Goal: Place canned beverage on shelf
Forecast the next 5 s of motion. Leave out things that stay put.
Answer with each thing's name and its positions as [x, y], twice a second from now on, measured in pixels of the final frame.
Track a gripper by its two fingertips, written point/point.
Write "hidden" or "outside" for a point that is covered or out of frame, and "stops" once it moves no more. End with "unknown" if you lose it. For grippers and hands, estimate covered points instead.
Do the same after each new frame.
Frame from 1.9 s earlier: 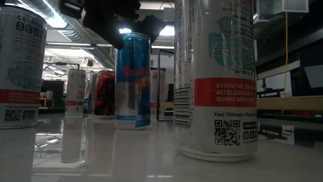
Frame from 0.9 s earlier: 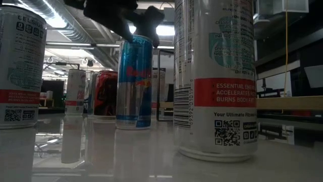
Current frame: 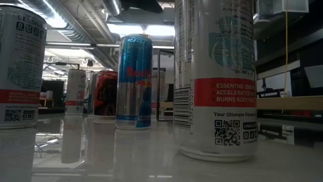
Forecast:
blue and silver Red Bull can: [134, 82] [134, 82] [134, 82] [134, 82] [134, 82] [134, 82] [136, 82] [147, 77] [178, 59] hidden hidden
robot's left gripper: [161, 12]/outside [143, 12]/outside [133, 41]/[144, 21] [135, 47]/[146, 31] [135, 63]/[146, 53] [135, 64]/[146, 54] [135, 64]/[145, 54] [154, 57]/[156, 45] [176, 43]/[175, 30] [192, 28]/[192, 19] [191, 54]/[191, 48]

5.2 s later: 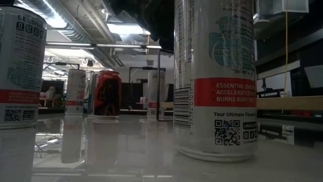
robot's left gripper: [192, 55]/[191, 49] [191, 55]/[191, 49] [197, 48]/[198, 41] [197, 48]/[198, 41] [197, 47]/[199, 39] [199, 44]/[201, 34] [186, 15]/outside [141, 1]/outside outside stops
robot's right gripper: [217, 22]/[214, 35] [217, 22]/[215, 35] [217, 22]/[215, 35] [217, 22]/[215, 35] [217, 22]/[215, 35] [216, 19]/[213, 34] outside/[202, 17] [193, 6]/[190, 25] [191, 35]/[190, 45] [191, 46]/[190, 53] [193, 48]/[192, 53]

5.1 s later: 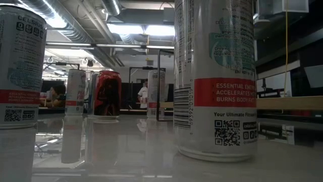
robot's left gripper: outside outside outside outside outside outside outside outside outside outside [118, 5]/outside
robot's right gripper: [193, 48]/[192, 53] [194, 53]/[192, 57] [197, 57]/[195, 60] [197, 56]/[196, 60] [196, 56]/[195, 59] [196, 56]/[195, 59] [196, 55]/[194, 59] [197, 55]/[194, 59] [201, 50]/[198, 56] [207, 43]/[202, 52] [211, 30]/[207, 42]

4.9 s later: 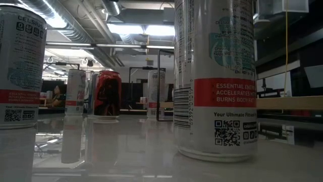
blue and silver Red Bull can: [96, 95] [96, 95] [96, 95] [96, 95] [95, 95] [94, 95] [102, 84] [110, 73] [122, 42] [128, 22] [124, 39]
robot's left gripper: [119, 2]/outside [108, 32]/[114, 24] [107, 61]/[115, 58] [100, 68]/[109, 67] [89, 78]/[100, 78] [92, 80]/[103, 80] [95, 80]/[104, 80] [103, 66]/[112, 63] [124, 26]/[129, 19] [124, 7]/outside [126, 27]/[118, 15]
robot's right gripper: [210, 32]/[206, 45] [202, 15]/[200, 31] outside/[190, 20] stops

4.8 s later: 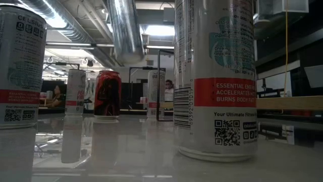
blue and silver Red Bull can: [125, 23] [123, 62] [126, 67] [130, 68] [134, 70] [137, 71] [148, 98] [122, 110] [70, 114] [20, 111] [33, 107]
robot's left gripper: [125, 14]/[119, 0] [129, 44]/[120, 34] [131, 47]/[123, 38] [137, 45]/[129, 36] [139, 45]/[132, 35] [140, 51]/[133, 42] [141, 54]/[132, 43] [140, 50]/[133, 38] [107, 48]/[74, 25] [10, 104]/outside [61, 113]/outside

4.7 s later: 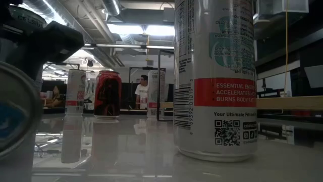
blue and silver Red Bull can: [0, 110] [56, 105] [111, 100] [149, 80] [157, 45] [165, 24] [170, 19] [171, 18] stops
robot's left gripper: [16, 119]/outside [75, 113]/[24, 119] [131, 102]/[129, 104] [158, 77]/[166, 77] [159, 36]/[170, 31] [165, 17]/[176, 13] [171, 13]/[182, 8] [172, 10]/[183, 6] stops
robot's right gripper: [196, 2]/[192, 22] [196, 2]/[192, 22] [196, 1]/[192, 22] [194, 1]/[193, 23] outside/[192, 22] outside/[185, 15] outside/[185, 11] outside/[186, 11] outside/[188, 6] outside/[193, 14] outside/[190, 13]

